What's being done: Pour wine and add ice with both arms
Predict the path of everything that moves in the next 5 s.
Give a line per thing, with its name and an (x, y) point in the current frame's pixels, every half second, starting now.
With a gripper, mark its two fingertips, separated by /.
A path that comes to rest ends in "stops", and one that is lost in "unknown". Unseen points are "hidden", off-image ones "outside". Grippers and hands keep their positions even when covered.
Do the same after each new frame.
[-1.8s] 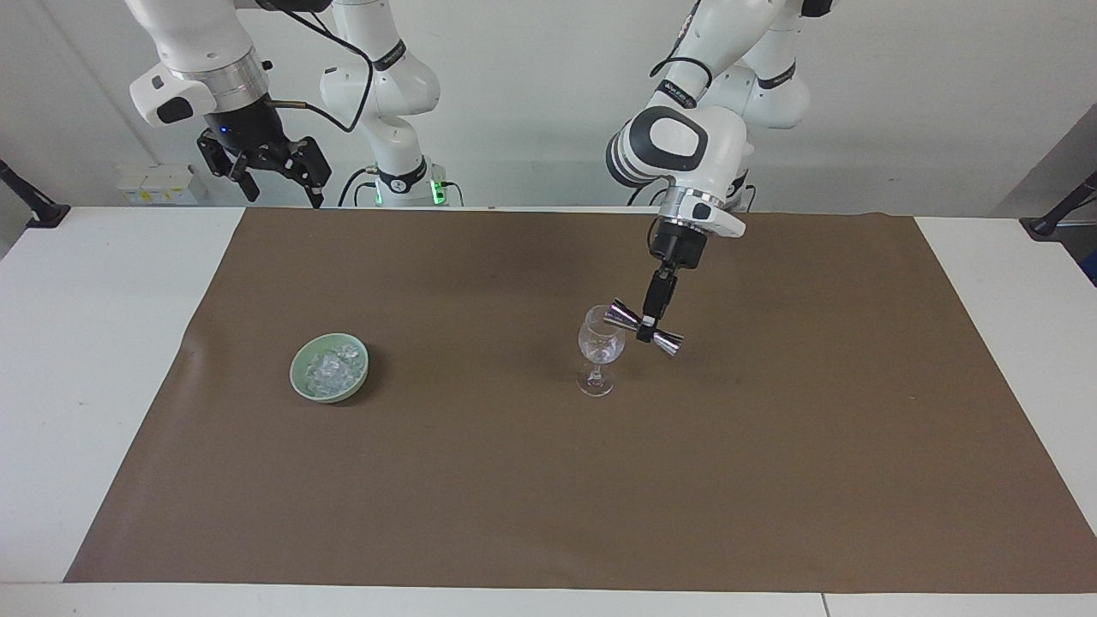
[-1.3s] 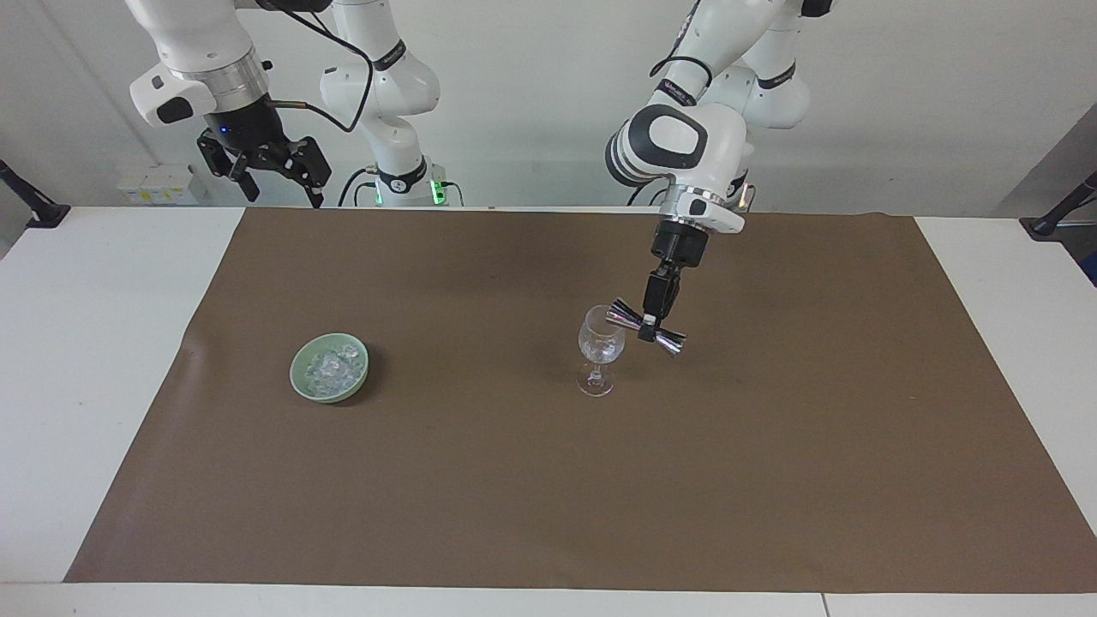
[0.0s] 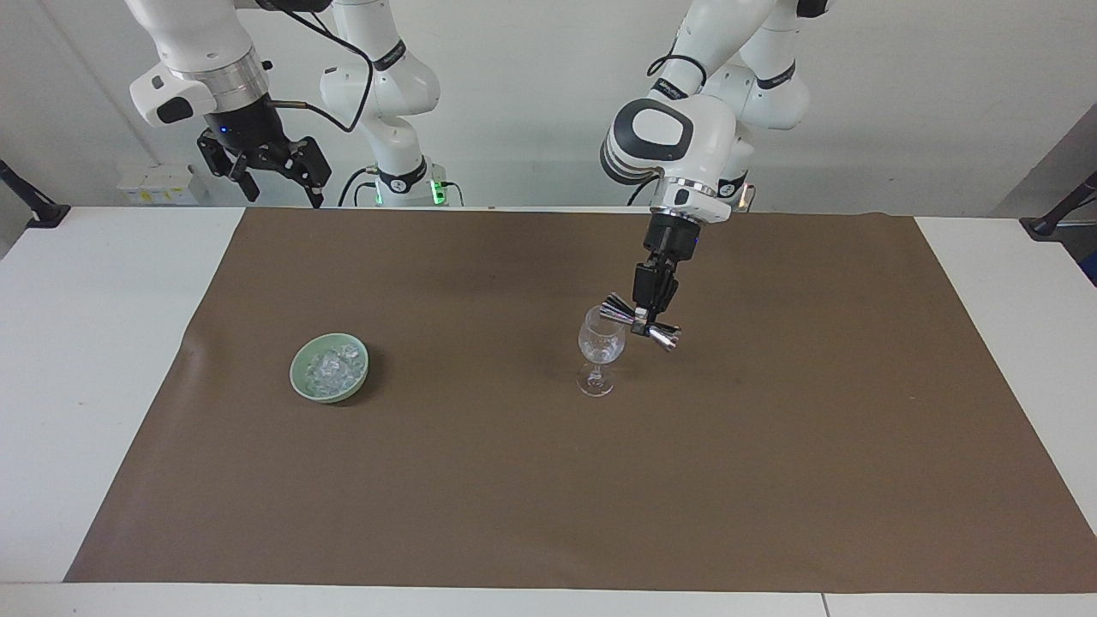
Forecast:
metal jigger: (639, 322) (650, 327) (690, 340) (756, 343) (825, 337) (864, 336) (880, 344) (883, 354) (888, 363) (888, 373) (884, 382)
robot's left gripper: (639, 334)/(643, 335) (642, 336)/(645, 337) (691, 355)/(691, 355) (761, 356)/(755, 356) (839, 351)/(827, 350) (874, 352)/(860, 350) (888, 364)/(875, 361) (889, 374)/(876, 370) (895, 380)/(882, 377) (891, 390)/(878, 386) (887, 399)/(874, 396)
robot's right gripper: (256, 197)/(316, 203) (256, 197)/(316, 203) (256, 197)/(316, 203) (249, 200)/(308, 207) (263, 249)/(323, 251) (273, 309)/(332, 301) (281, 362)/(337, 352) (296, 370)/(348, 360) (308, 370)/(346, 363) stops

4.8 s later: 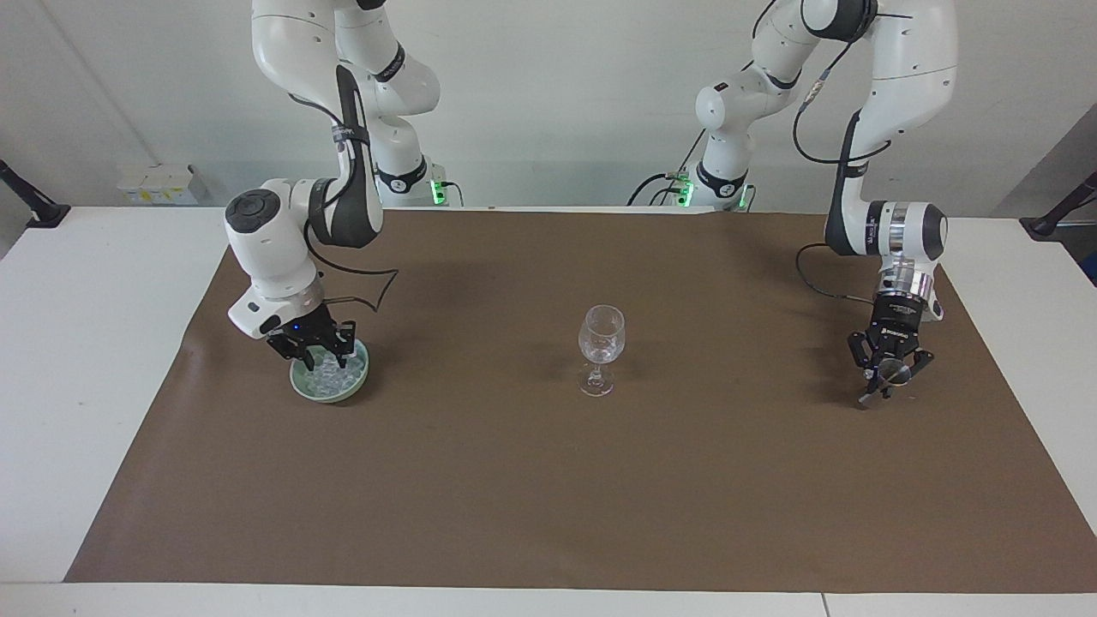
clear ice cube: (329, 368) (329, 368) (329, 368) (324, 365) (318, 342) (355, 323) (425, 307) (508, 302) (569, 305) (596, 311) (602, 316)
robot's left gripper: (888, 397)/(875, 393) (885, 401)/(873, 397) (885, 401)/(873, 398) (883, 402)/(871, 398) (882, 403)/(870, 399) (889, 404)/(864, 396) (890, 404)/(863, 396) (898, 404)/(860, 392) (911, 401)/(857, 385) (922, 398)/(866, 381) (931, 387)/(873, 371)
robot's right gripper: (313, 368)/(342, 365) (316, 371)/(342, 369) (324, 371)/(337, 370) (318, 367)/(331, 366) (311, 343)/(325, 343) (353, 322)/(367, 323) (423, 308)/(437, 309) (505, 302)/(519, 302) (565, 308)/(579, 307) (594, 315)/(608, 315) (597, 320)/(611, 319)

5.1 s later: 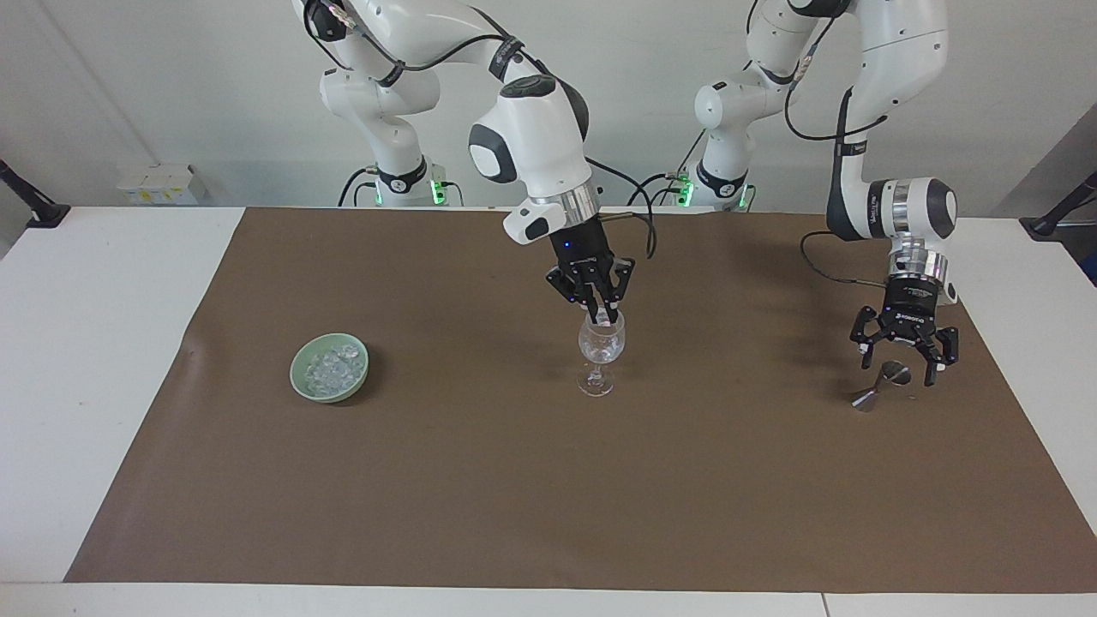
clear ice cube: (603, 317) (605, 323) (602, 345) stops
robot's left gripper: (930, 384)/(871, 369) (915, 370)/(851, 354) (907, 355)/(849, 337) (901, 326)/(874, 309) (897, 288)/(912, 271) (862, 251)/(912, 239) (848, 233)/(910, 229) (844, 231)/(906, 228) (832, 218)/(895, 218) (814, 212)/(878, 215) (821, 212)/(883, 215)
robot's right gripper: (599, 321)/(613, 320) (599, 322)/(618, 321) (595, 321)/(622, 320) (559, 328)/(612, 328) (478, 324)/(533, 332) (400, 311)/(456, 323) (335, 277)/(391, 289) (283, 264)/(341, 274) (251, 239)/(310, 248) (240, 219)/(300, 228) (246, 213)/(306, 221)

